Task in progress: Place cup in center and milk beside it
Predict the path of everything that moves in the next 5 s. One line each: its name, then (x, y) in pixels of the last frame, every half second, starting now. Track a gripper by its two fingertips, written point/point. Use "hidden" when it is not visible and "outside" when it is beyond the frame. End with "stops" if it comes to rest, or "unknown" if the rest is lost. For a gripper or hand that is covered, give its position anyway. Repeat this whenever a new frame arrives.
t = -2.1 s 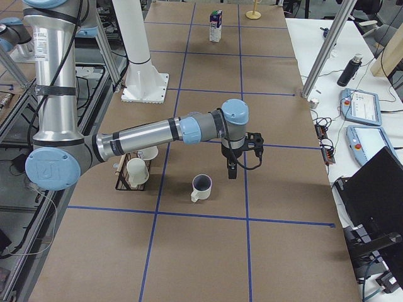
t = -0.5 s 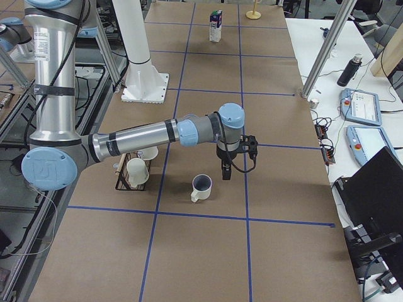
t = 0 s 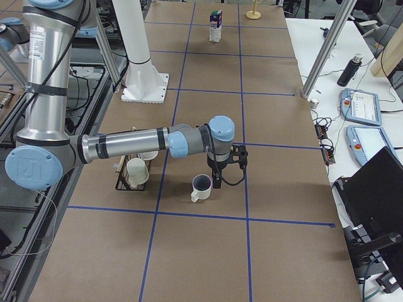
white mug with dark interior: (201, 187) (201, 187) (202, 187) (202, 187) (202, 187) (207, 177) (223, 148) (230, 114) (232, 87) (234, 86) (235, 85)
robot's right gripper: (216, 166)/(216, 185) (204, 178)/(206, 197) (203, 179)/(205, 198) (202, 182)/(205, 199) (203, 189)/(204, 195) (207, 185)/(207, 186) (224, 154)/(224, 155) (232, 108)/(232, 108) (233, 88)/(233, 88) stops

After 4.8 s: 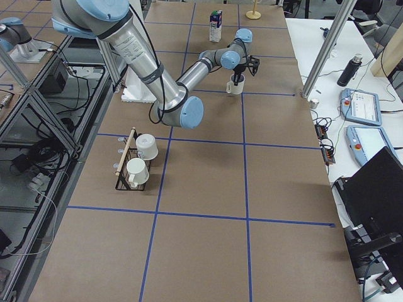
robot's left gripper: outside/(223, 5) outside/(223, 5) outside/(223, 6) outside/(224, 5) (225, 4)/(227, 10) (219, 6)/(224, 11) (217, 9)/(226, 11) (212, 10)/(222, 12) (210, 13)/(220, 15) (210, 14)/(219, 16) (209, 16)/(219, 18)
robot's right gripper: (235, 85)/(235, 85) (234, 86)/(234, 86) (235, 86)/(234, 86) (236, 77)/(235, 85) (239, 76)/(236, 88) (238, 82)/(235, 94) (237, 82)/(234, 95) (236, 84)/(233, 97) (236, 86)/(233, 100) stops

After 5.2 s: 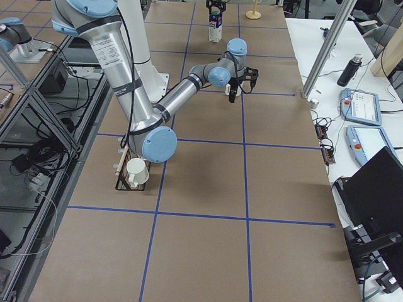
blue and white milk carton: (215, 26) (215, 26) (223, 29) (231, 33) (239, 41) (246, 55) (248, 63) (245, 66) (242, 69) stops
robot's left gripper: (209, 16)/(219, 18) (209, 17)/(218, 19) (212, 18)/(219, 20) (224, 20)/(232, 22) (236, 33)/(245, 34) (244, 46)/(254, 47) (243, 57)/(252, 59) (239, 59)/(248, 61) (235, 56)/(249, 58) (234, 46)/(248, 48) (234, 30)/(245, 33)
robot's right gripper: (235, 89)/(232, 102) (235, 89)/(232, 102) (236, 89)/(233, 103) (237, 95)/(234, 109) (235, 122)/(233, 138) (228, 143)/(227, 161) (228, 145)/(227, 163) stops

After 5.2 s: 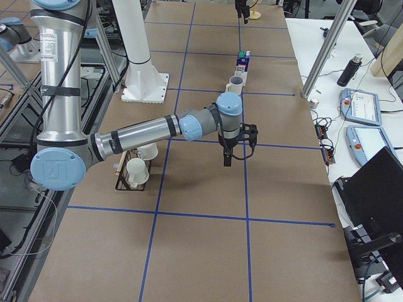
robot's left gripper: (237, 23)/(244, 27) (241, 6)/(240, 14) outside/(226, 4) (223, 0)/(219, 6) (222, 1)/(218, 5) outside/(222, 4) (228, 1)/(225, 5) (227, 2)/(226, 7) stops
robot's right gripper: (229, 147)/(228, 165) (229, 149)/(228, 167) (230, 150)/(229, 168) (231, 155)/(230, 173) (232, 158)/(232, 177) (230, 153)/(231, 171) (228, 147)/(231, 165) (226, 145)/(230, 163) stops

